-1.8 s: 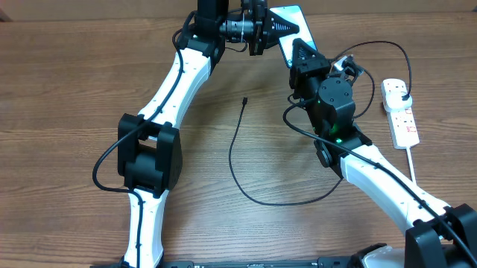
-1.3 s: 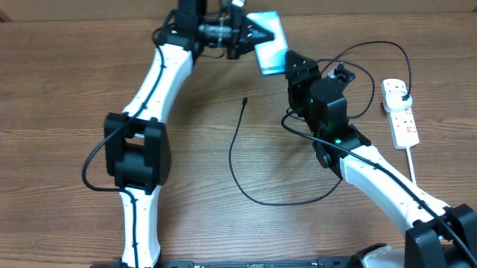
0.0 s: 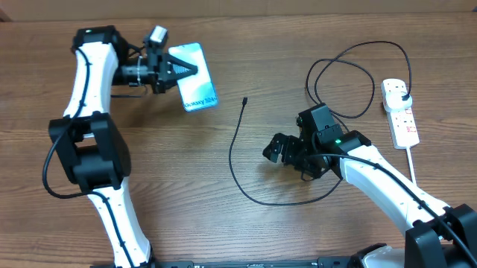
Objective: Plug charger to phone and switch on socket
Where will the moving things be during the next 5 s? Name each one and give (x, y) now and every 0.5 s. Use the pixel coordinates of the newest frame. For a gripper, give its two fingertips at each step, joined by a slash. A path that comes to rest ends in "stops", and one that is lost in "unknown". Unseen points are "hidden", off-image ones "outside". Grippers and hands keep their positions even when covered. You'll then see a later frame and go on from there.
Galaxy S24+ phone: (193, 77) (187, 71) (184, 71) (182, 70) (184, 70) (184, 70) (184, 70) (187, 72) (199, 82) (210, 91) (221, 88)
black charger cable plug: (244, 101) (244, 101) (244, 101) (244, 101) (244, 101) (244, 101) (244, 101) (241, 103) (254, 102) (263, 83) (272, 83)
robot's left gripper: (196, 69)/(196, 69) (189, 63)/(189, 63) (174, 61)/(174, 61) (185, 62)/(185, 62) (188, 62)/(188, 62) (188, 62)/(188, 62) (188, 62)/(188, 62) (190, 65)/(190, 65) (204, 76)/(204, 76) (215, 86)/(215, 85) (227, 84)/(227, 84)
robot's right gripper: (266, 155)/(296, 166) (269, 140)/(297, 149) (262, 109)/(283, 117) (250, 88)/(267, 96) (248, 99)/(257, 105) (241, 107)/(250, 112) (238, 104)/(246, 108) (240, 105)/(241, 106) (253, 109)/(254, 109) (265, 88)/(265, 88) (270, 93)/(270, 93)

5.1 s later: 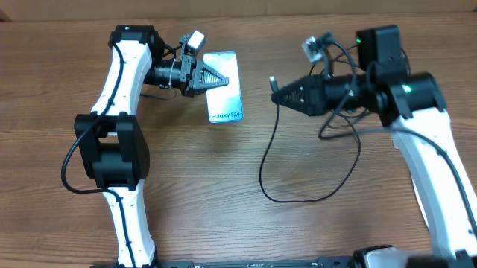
Galaxy S24+ phone: (223, 87) (224, 82) (224, 65) (224, 48) (241, 49) stops
black charger cable plug: (274, 84) (285, 103) (268, 105) (250, 106) (244, 108) (248, 102) (246, 104) (245, 103) (247, 101) stops
robot's left gripper: (228, 81)/(228, 80) (229, 75)/(229, 75) (229, 58)/(229, 58) (230, 40)/(230, 40) (247, 41)/(247, 41) stops
robot's right gripper: (275, 98)/(275, 98) (283, 117)/(283, 117) (252, 133)/(252, 133) (249, 118)/(249, 118) (243, 121)/(243, 121) (247, 113)/(247, 113) (244, 116)/(244, 116) (244, 115)/(244, 115) stops

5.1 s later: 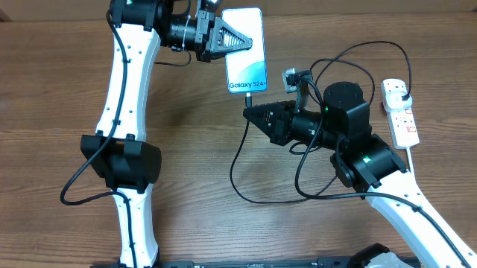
Galaxy S24+ phone: (244, 51) (244, 50) (245, 50) (247, 51) (248, 51) (248, 51) (248, 51) (248, 51) (249, 52) (249, 57) (235, 74)
black charger cable plug: (248, 100) (248, 99) (248, 99) (250, 100) (251, 99) (251, 99) (251, 99) (252, 98) (252, 100) (250, 104) (235, 117)
robot's left gripper: (250, 43)/(250, 43) (250, 43)/(250, 43) (251, 43)/(251, 43) (253, 44)/(253, 44) (255, 45)/(255, 44) (255, 44)/(255, 44) (255, 44)/(255, 44) (255, 44)/(255, 44) (257, 46)/(257, 46) (254, 52)/(254, 52) (239, 72)/(240, 72)
robot's right gripper: (246, 112)/(246, 112) (247, 111)/(247, 111) (247, 110)/(247, 110) (247, 110)/(247, 110) (250, 109)/(250, 109) (250, 108)/(250, 108) (251, 108)/(251, 108) (251, 107)/(251, 107) (252, 110)/(253, 109) (254, 108)/(261, 106) (255, 120)/(268, 119)

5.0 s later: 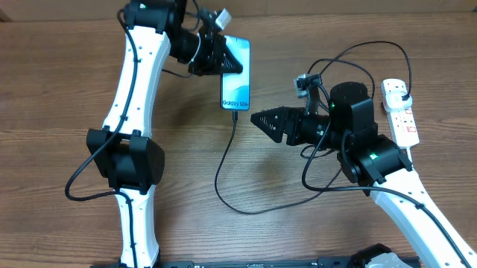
Galaxy S24+ phone: (236, 73) (231, 93) (224, 104) (220, 114) (219, 119) (219, 122) (219, 124) stops
black charger cable plug: (235, 116) (231, 130) (224, 139) (221, 147) (221, 151) (222, 153) (222, 156) stops
robot's left gripper: (240, 70)/(240, 70) (234, 90)/(234, 90) (226, 104)/(226, 104) (222, 111)/(222, 111) (220, 115)/(220, 115) (222, 122)/(223, 121) (218, 124)/(224, 122) (216, 125)/(225, 121) (211, 124)/(224, 120) (203, 122)/(218, 118) (190, 123)/(206, 120)
robot's right gripper: (254, 119)/(268, 117) (261, 131)/(277, 131) (262, 132)/(279, 132) (263, 133)/(279, 133) stops

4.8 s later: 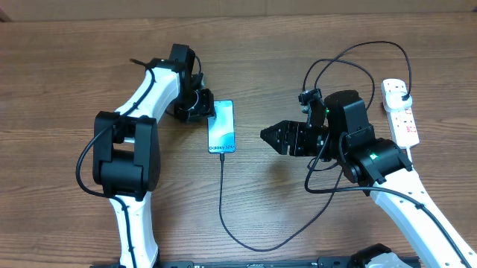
robot's left gripper: (198, 121)/(213, 117) (178, 77)/(195, 73) (163, 23)/(189, 20) (150, 22)/(194, 18) stops
robot's right gripper: (264, 135)/(281, 135) (270, 145)/(286, 146) (318, 140)/(318, 140) (403, 118)/(403, 118) (437, 94)/(437, 94) (438, 101)/(438, 101) (428, 107)/(428, 107) (413, 108)/(413, 108) (414, 107)/(414, 107) (411, 109)/(411, 109) (410, 109)/(410, 109)

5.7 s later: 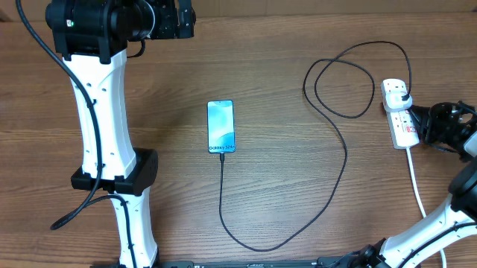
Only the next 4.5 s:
robot's right gripper: (409, 109)/(409, 109) (409, 110)/(409, 110) (407, 111)/(407, 111) (408, 111)/(408, 111) (437, 122)/(437, 122) (469, 91)/(469, 91) (457, 63)/(457, 63) (417, 50)/(417, 50) (354, 65)/(367, 65) (335, 103)/(380, 102)

